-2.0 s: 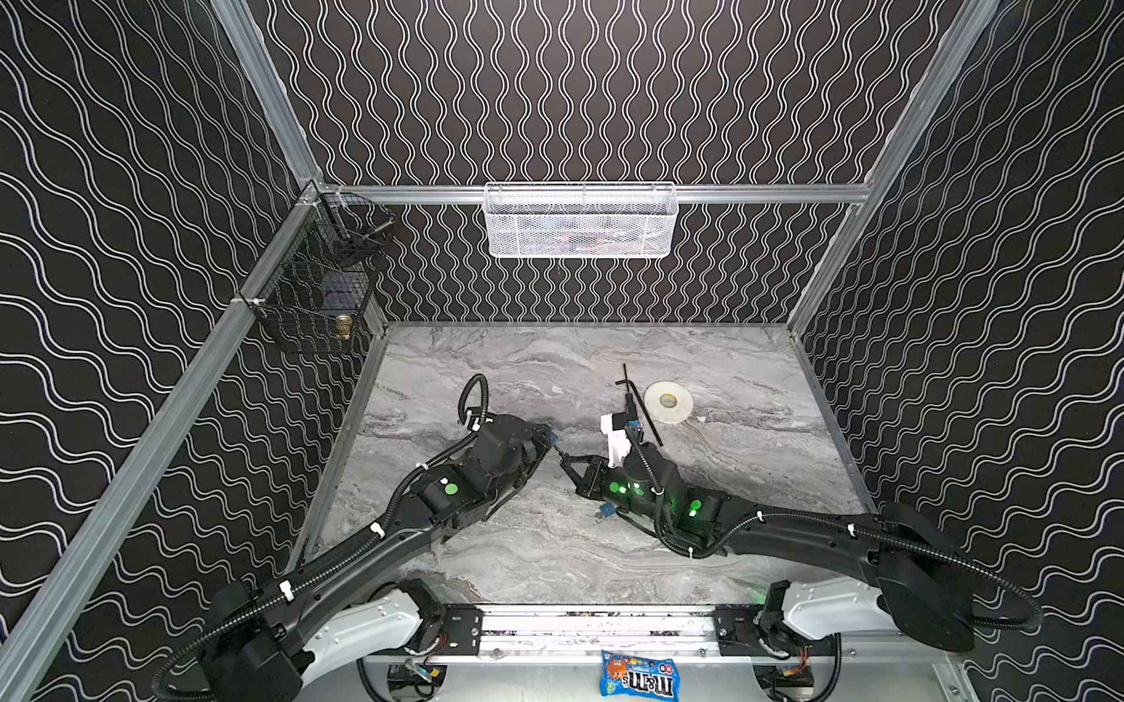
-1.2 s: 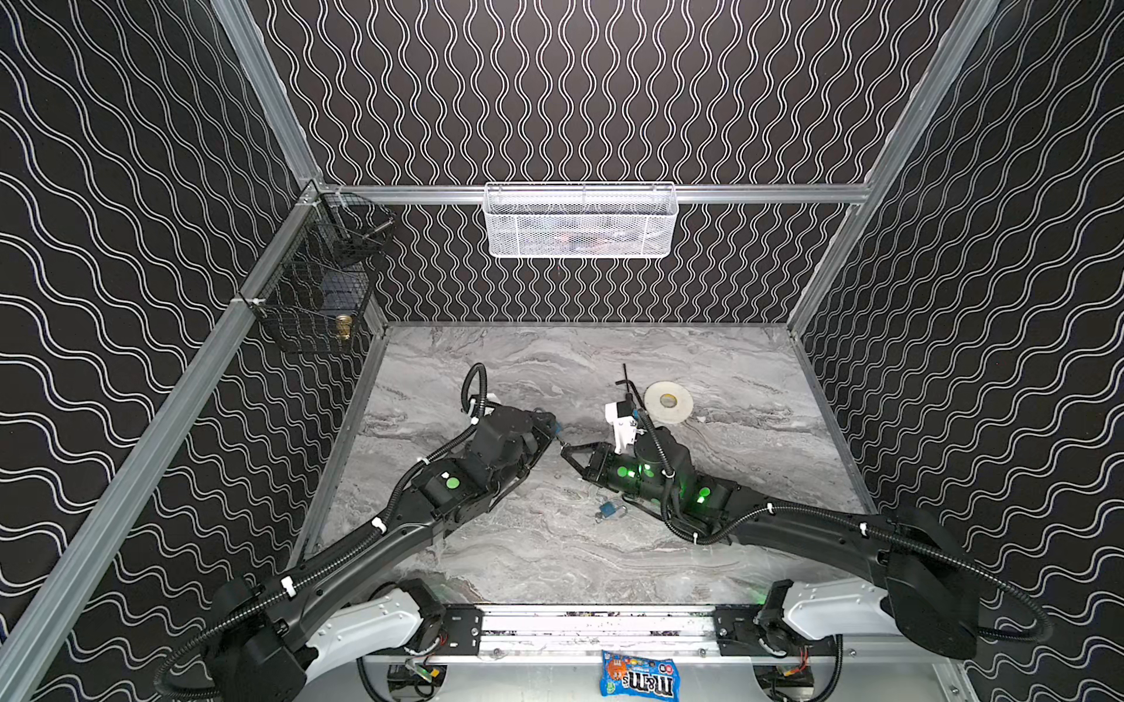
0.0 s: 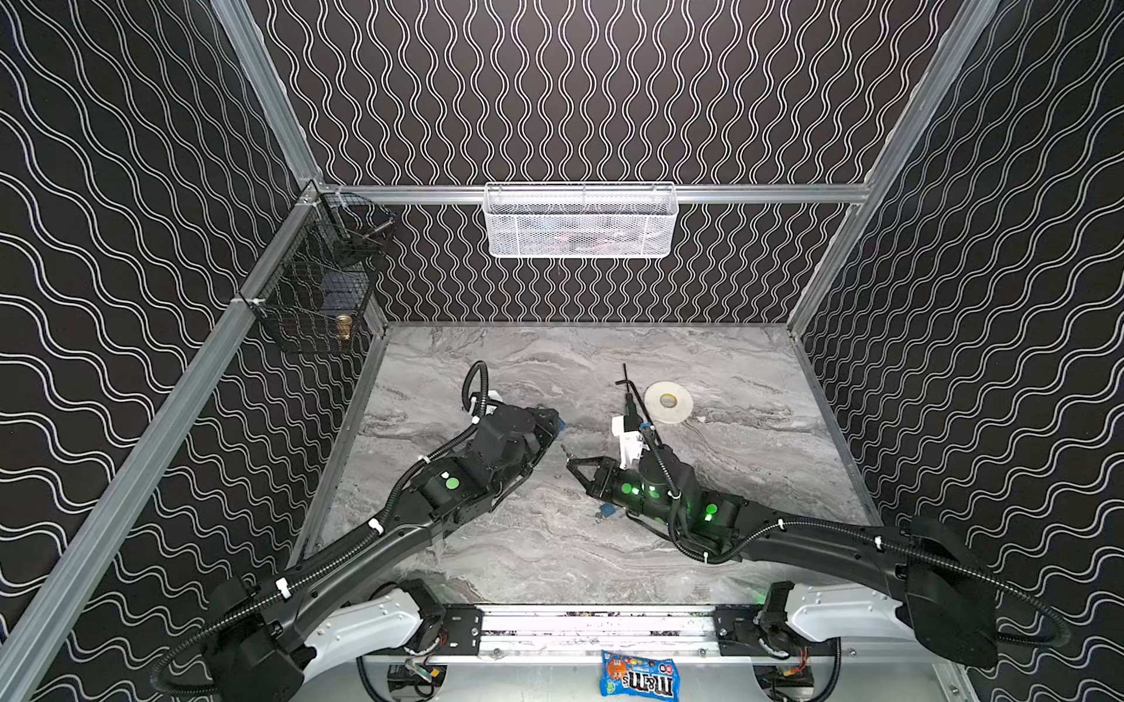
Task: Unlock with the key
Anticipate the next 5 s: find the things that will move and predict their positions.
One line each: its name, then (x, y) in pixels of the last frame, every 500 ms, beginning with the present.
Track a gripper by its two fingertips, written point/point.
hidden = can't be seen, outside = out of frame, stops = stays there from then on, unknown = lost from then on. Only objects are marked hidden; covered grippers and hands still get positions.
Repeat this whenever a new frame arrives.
small silver key: (565, 455) (564, 446) (560, 442) (560, 439) (564, 435) (560, 437) (556, 437) (555, 435) (553, 433) hidden hidden
right gripper: (569, 460)/(565, 465) (567, 451)/(564, 456) (562, 446)/(559, 451) (562, 443)/(559, 448) (567, 438)/(564, 443) (562, 441)/(559, 446) (558, 439)/(554, 444) (556, 433)/(553, 439) stops

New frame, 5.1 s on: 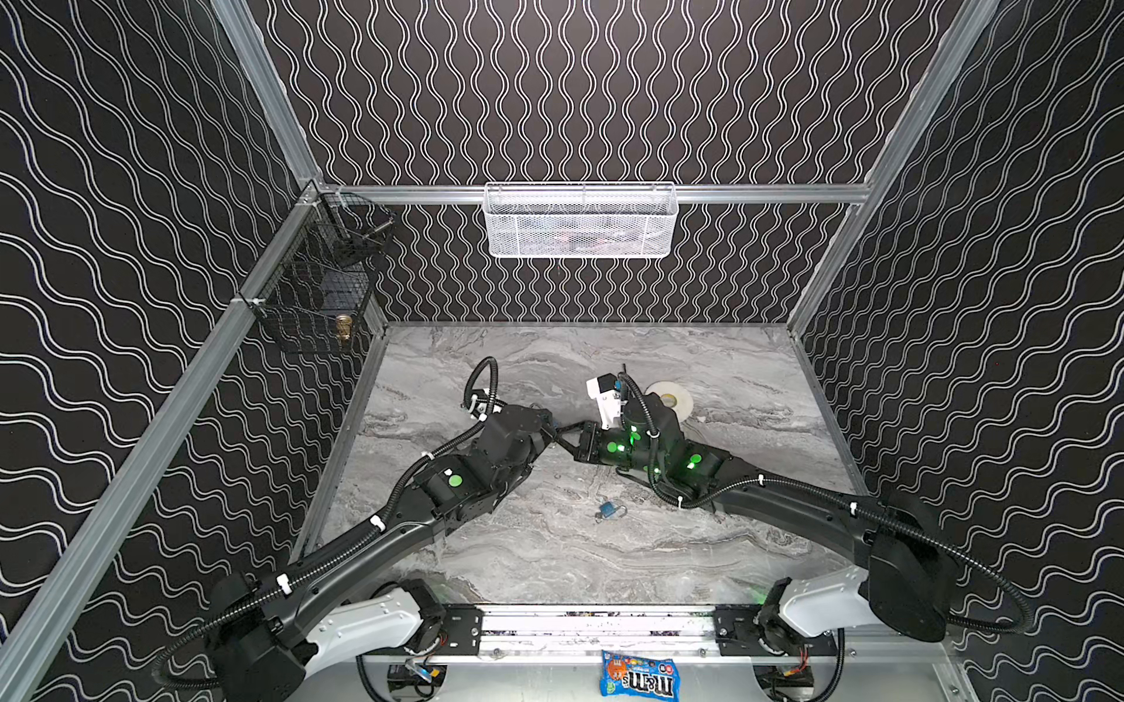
larger blue padlock: (544, 419) (549, 419) (554, 405) (557, 397) (565, 404) (612, 430) (611, 433) (606, 433) (606, 442) hidden hidden
small silver key: hidden (557, 430) (563, 418) (567, 412) hidden hidden hidden hidden (615, 456) (615, 456) hidden
left gripper: (544, 414)/(550, 425) (546, 413)/(555, 423) (550, 401)/(561, 412) (552, 394)/(563, 407) (547, 401)/(555, 418) (548, 431)/(550, 454) (542, 436)/(544, 459) (536, 439)/(538, 461) (544, 435)/(544, 457) (561, 437)/(561, 459) (554, 440)/(555, 460)
right gripper: (553, 428)/(550, 433) (558, 428)/(556, 433) (564, 417)/(563, 422) (571, 414)/(569, 419) (581, 416)/(581, 423) (599, 406)/(606, 418) (592, 407)/(596, 422) (582, 409)/(584, 426) (587, 416)/(593, 432) (593, 430)/(599, 445) (591, 439)/(597, 454)

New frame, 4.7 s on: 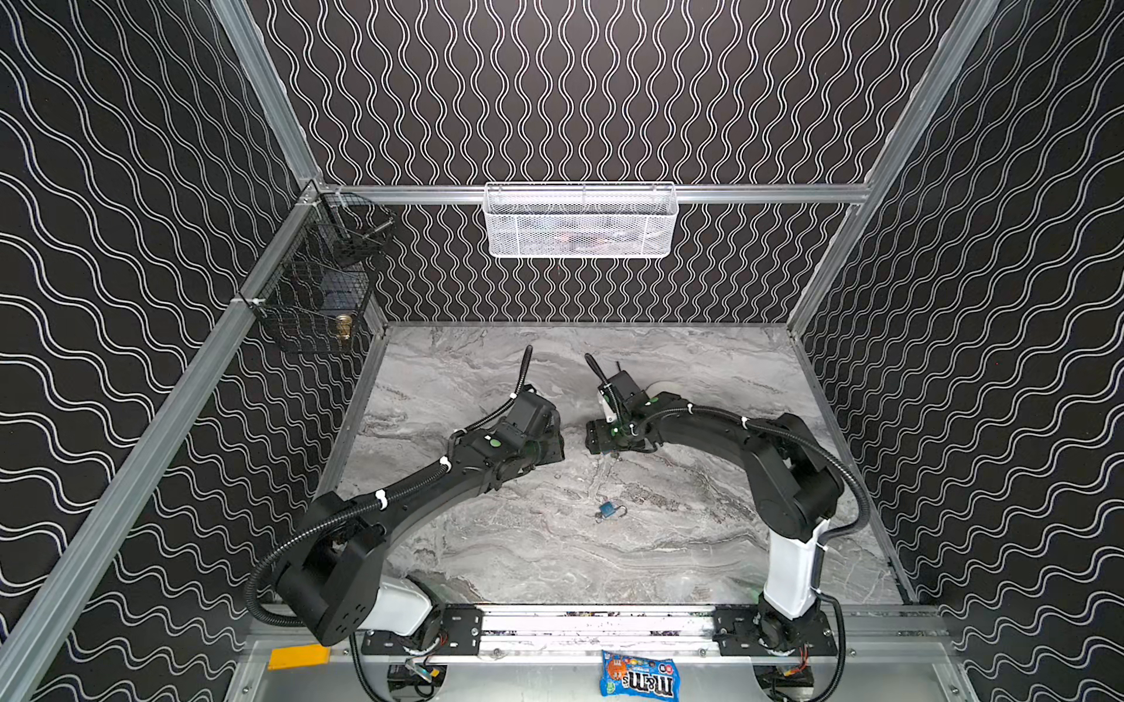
small silver key: (615, 456) hidden hidden hidden hidden hidden hidden (595, 449) (594, 449) (592, 449) hidden
left gripper: (560, 439)/(560, 460) (548, 442)/(550, 460) (545, 439)/(547, 457) (557, 428)/(555, 446) (569, 425)/(564, 445) (579, 423)/(574, 443) (582, 423)/(575, 441) (581, 420)/(572, 438) (580, 416)/(571, 435) (550, 418)/(544, 438) (521, 435)/(520, 455)

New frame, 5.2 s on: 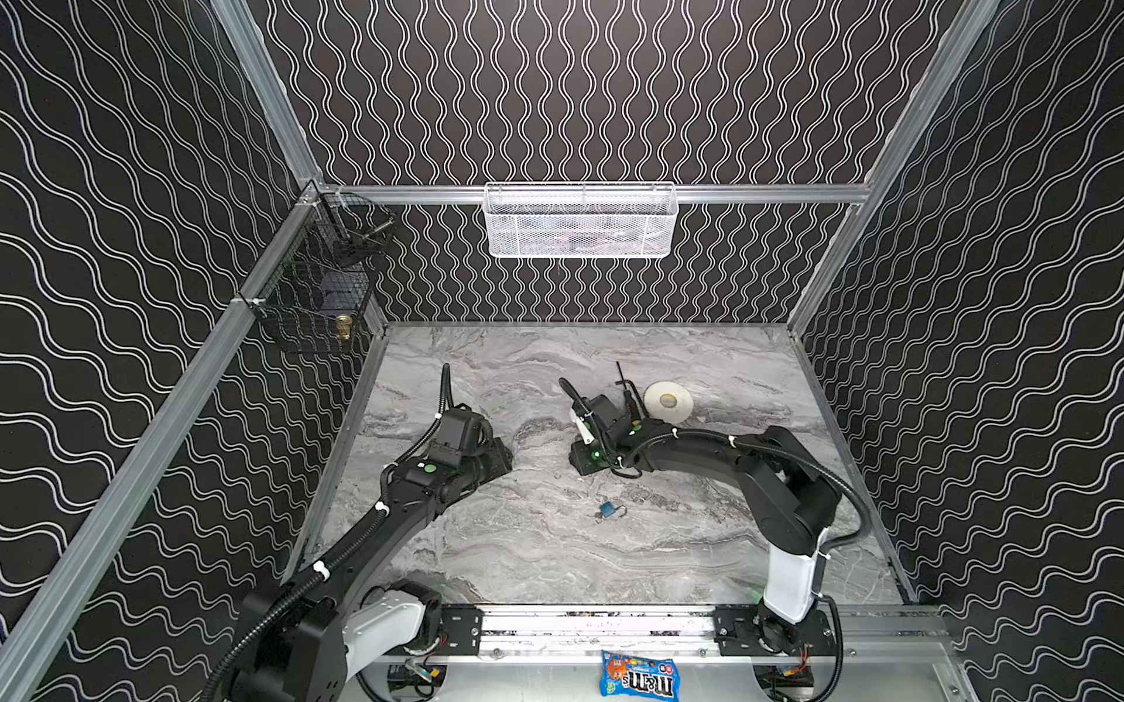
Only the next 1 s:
left gripper: (508, 449)/(509, 469) (497, 425)/(508, 446) (453, 433)/(457, 456)
right gripper: (571, 455)/(580, 472) (574, 423)/(583, 442) (755, 428)/(746, 446)

